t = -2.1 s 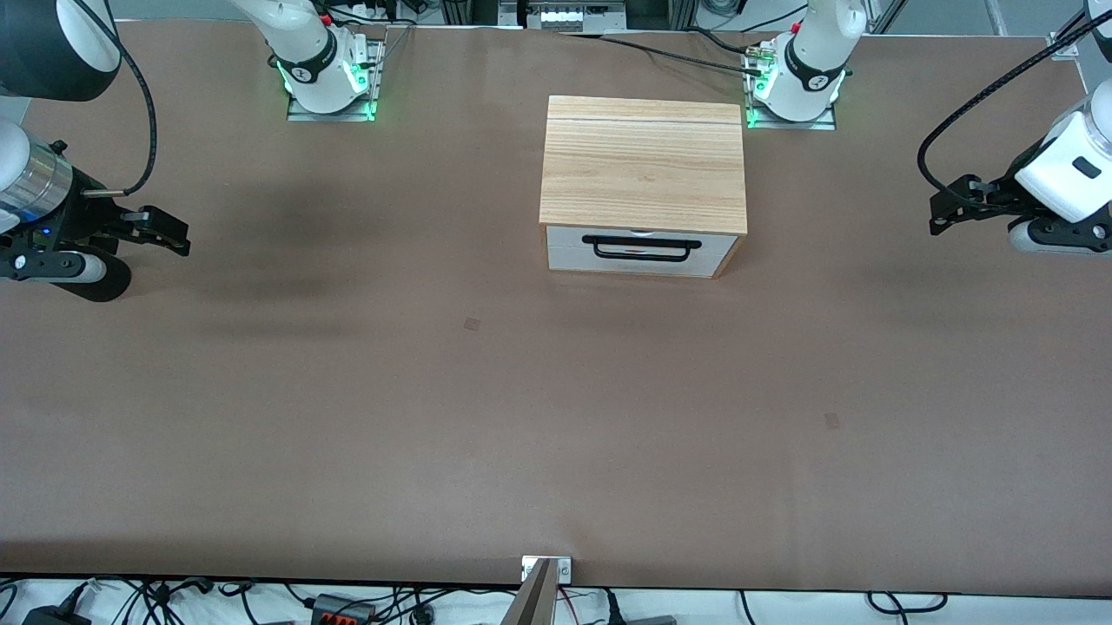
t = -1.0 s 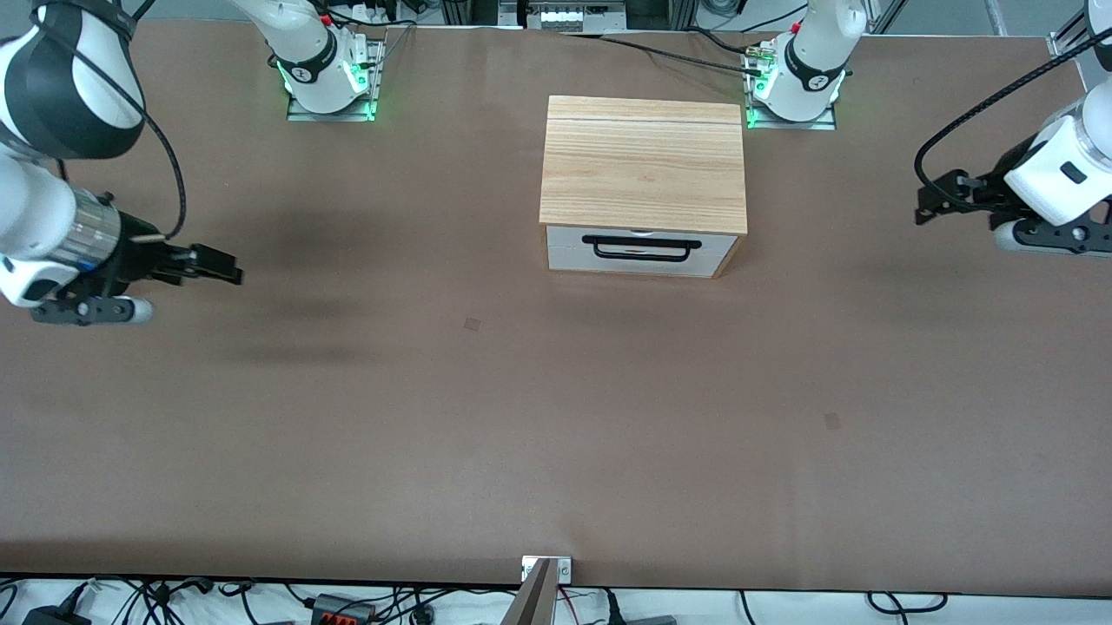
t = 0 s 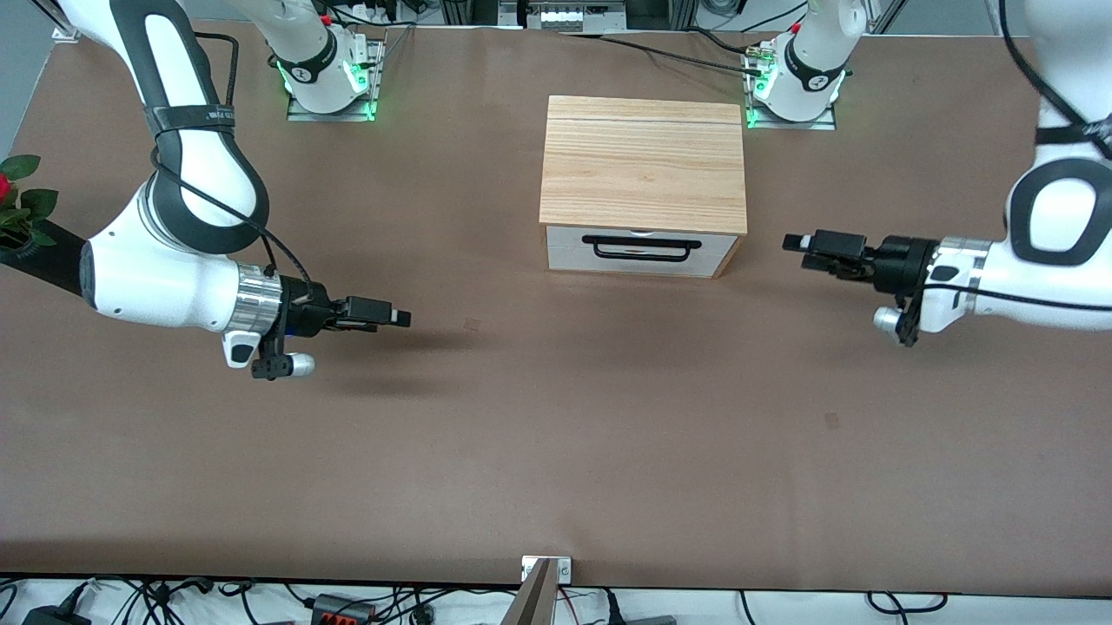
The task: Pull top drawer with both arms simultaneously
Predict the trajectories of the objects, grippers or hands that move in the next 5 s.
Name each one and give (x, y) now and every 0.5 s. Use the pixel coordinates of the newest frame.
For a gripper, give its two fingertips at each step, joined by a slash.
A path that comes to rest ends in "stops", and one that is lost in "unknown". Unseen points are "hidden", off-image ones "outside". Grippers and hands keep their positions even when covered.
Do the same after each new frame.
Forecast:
robot's left gripper: (784, 241)/(801, 259) (744, 262)/(741, 283) (713, 263)/(704, 283) (688, 255)/(681, 271) (679, 258)/(676, 265) stops
robot's right gripper: (377, 326)/(408, 321) (433, 330)/(462, 321) (479, 315)/(504, 298) (515, 290)/(527, 264) (567, 278)/(580, 244) (594, 287)/(604, 254) (613, 260)/(615, 236) (609, 260)/(610, 245) (610, 255)/(610, 244) (610, 255)/(610, 248) (611, 260)/(611, 254)

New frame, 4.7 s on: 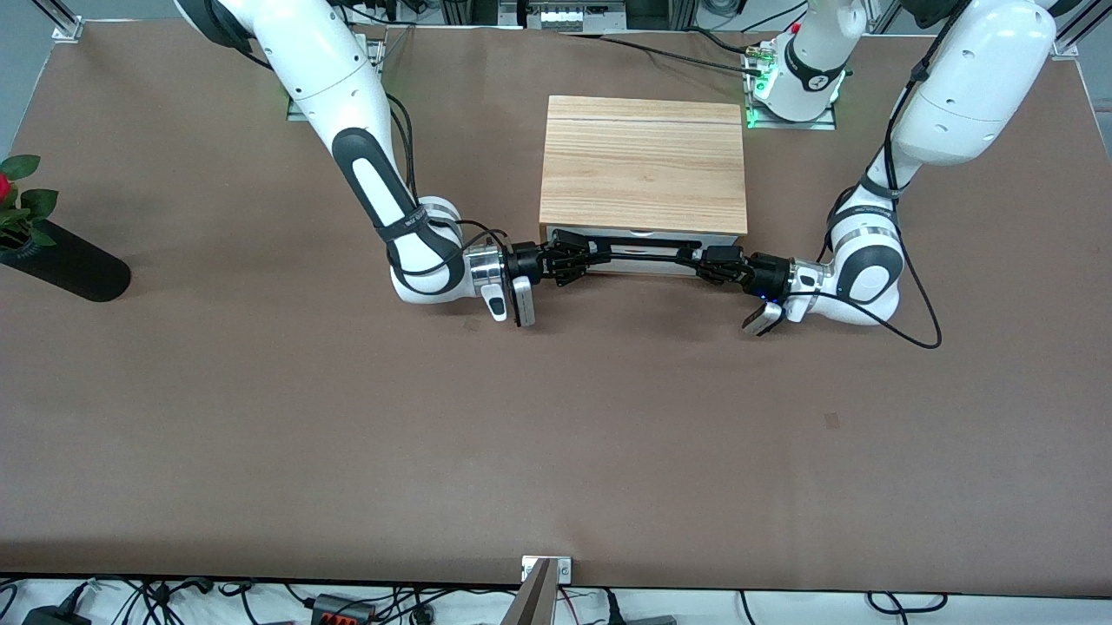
wooden drawer with white front and black handle: (643, 184) (643, 201) (643, 219) (643, 232) stops
robot's left gripper: (677, 253)/(675, 257) (679, 267)/(677, 271) (680, 290)/(678, 294) (680, 302)/(678, 306) (687, 305)/(682, 315) (705, 312)/(696, 328) (750, 328)/(765, 343) (816, 315)/(859, 329) (885, 260)/(950, 267) (921, 246)/(993, 251) (920, 246)/(991, 250)
robot's right gripper: (610, 255)/(610, 248) (611, 269)/(611, 263) (611, 293)/(612, 288) (609, 307)/(610, 300) (599, 319)/(604, 301) (587, 335)/(593, 322) (528, 368)/(537, 368) (422, 378)/(447, 391) (331, 356)/(365, 385) (227, 307)/(283, 333) (160, 287)/(222, 310)

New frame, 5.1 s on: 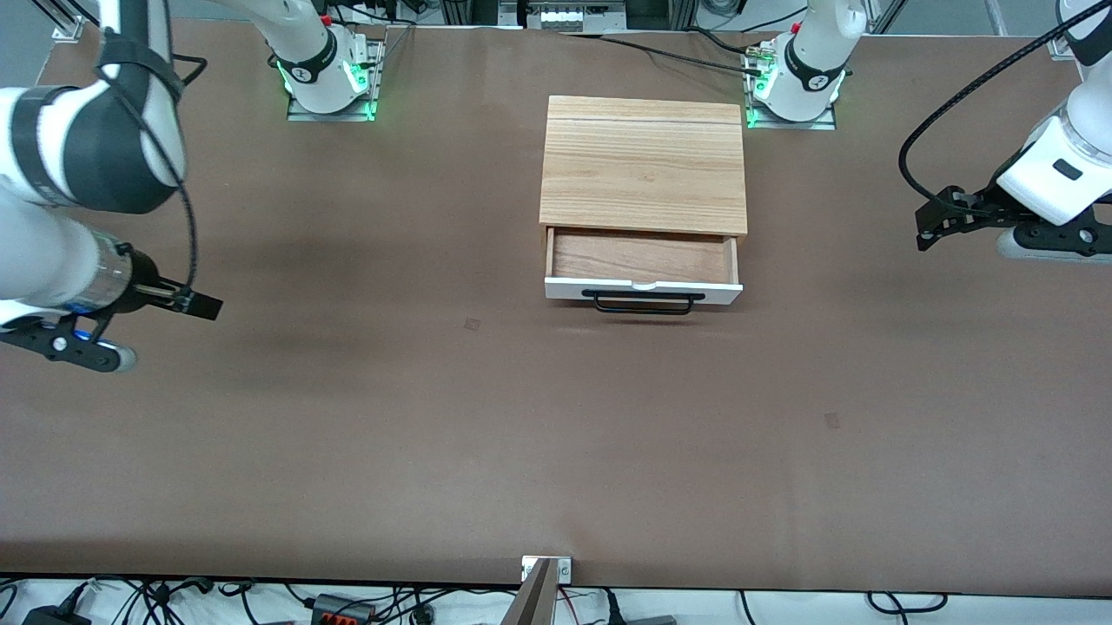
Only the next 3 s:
robot's left gripper: (921, 245)/(993, 249) (905, 226)/(972, 228) (914, 233)/(983, 235) stops
robot's right gripper: (149, 285)/(211, 307) (138, 285)/(197, 307) (136, 263)/(190, 281) (134, 245)/(193, 252) (126, 248)/(186, 255) (111, 235)/(173, 244) (108, 236)/(172, 244)

